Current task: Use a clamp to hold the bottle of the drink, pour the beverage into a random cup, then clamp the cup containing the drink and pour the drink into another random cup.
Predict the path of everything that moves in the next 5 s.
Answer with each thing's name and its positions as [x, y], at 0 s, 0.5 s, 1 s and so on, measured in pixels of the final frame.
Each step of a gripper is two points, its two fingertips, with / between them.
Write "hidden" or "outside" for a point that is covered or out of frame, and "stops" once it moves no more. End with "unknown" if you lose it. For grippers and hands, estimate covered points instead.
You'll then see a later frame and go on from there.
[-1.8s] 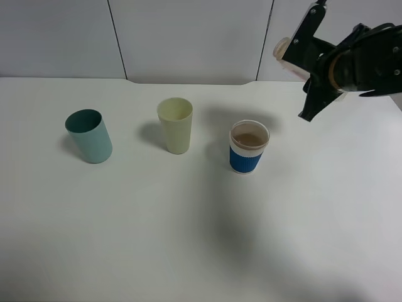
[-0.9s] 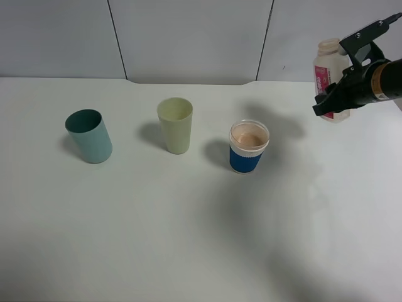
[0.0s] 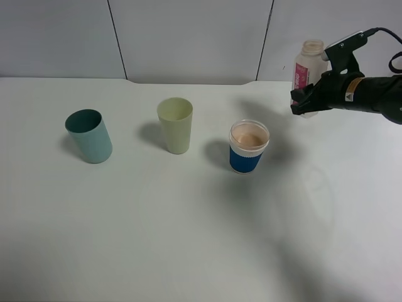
clear bottle with pink label: [309, 80] [304, 86] [303, 92] [306, 95] [309, 95] [312, 95] stops
right gripper: [291, 94]/[317, 90] [288, 99]/[312, 95] [287, 103]/[311, 100] [289, 104]/[313, 102] [291, 102]/[316, 100] [293, 102]/[318, 100] [292, 102]/[323, 99] [290, 98]/[328, 95] [298, 84]/[337, 81] [309, 68]/[350, 64] [319, 45]/[361, 42]

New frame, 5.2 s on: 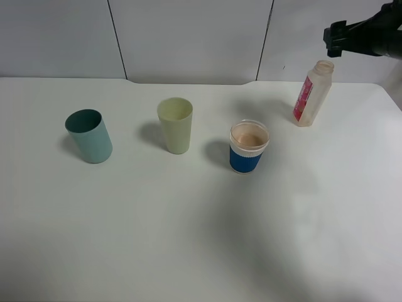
right gripper: [325, 33]/[366, 30] [349, 16]/[390, 8] outside outside outside outside outside outside outside outside outside

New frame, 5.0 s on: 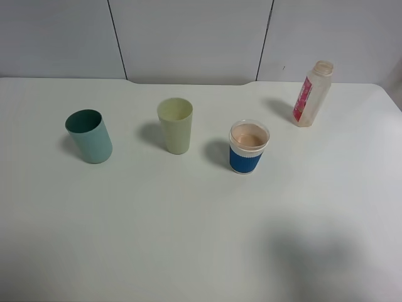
left gripper: outside outside outside outside outside outside outside outside [127, 147]/[78, 124] [172, 153]/[124, 126] [199, 158]/[153, 127]

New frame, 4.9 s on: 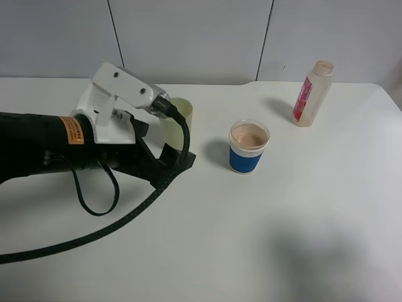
left gripper: [195, 159]/[148, 128] [211, 156]/[169, 124] [225, 162]/[184, 127] [235, 165]/[195, 130] [236, 177]/[198, 141] [239, 183]/[204, 146] [246, 182]/[212, 145] [255, 177]/[221, 142] [258, 173]/[223, 139] [266, 166]/[229, 132] [270, 164]/[234, 131]

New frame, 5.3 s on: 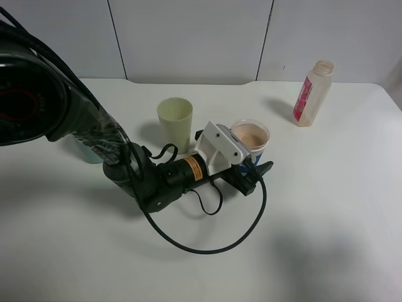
clear cup with blue sleeve: [248, 147] [248, 147] [248, 147] [250, 145] [249, 145] [251, 139] [253, 133] [256, 127] [249, 112] [229, 96] [190, 81]
left gripper: [273, 164]/[237, 130] [275, 164]/[240, 131] [278, 165]/[243, 131] [281, 161]/[246, 129] [279, 162]/[244, 130] [279, 154]/[246, 125] [278, 147]/[247, 121] [278, 139]/[249, 116] [274, 127]/[243, 104] [257, 113]/[223, 90] [219, 100]/[183, 77]

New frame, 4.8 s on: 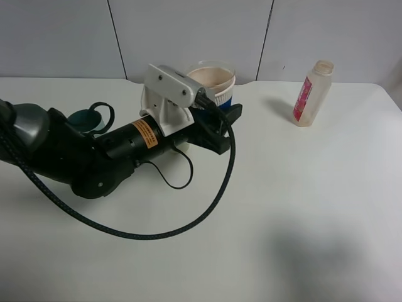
clear cup with blue sleeve: [212, 89] [156, 70] [99, 50] [58, 46] [34, 55] [21, 64] [26, 73] [32, 80] [39, 82] [41, 84] [45, 86]
left gripper: [241, 108]/[205, 84] [185, 87]/[150, 66] [130, 67]/[94, 48] [89, 64]/[54, 45] [65, 73]/[30, 54] [51, 82]/[16, 63] [55, 90]/[21, 70] [61, 95]/[28, 76] [68, 97]/[35, 76] [68, 98]/[37, 77] [70, 101]/[41, 78]

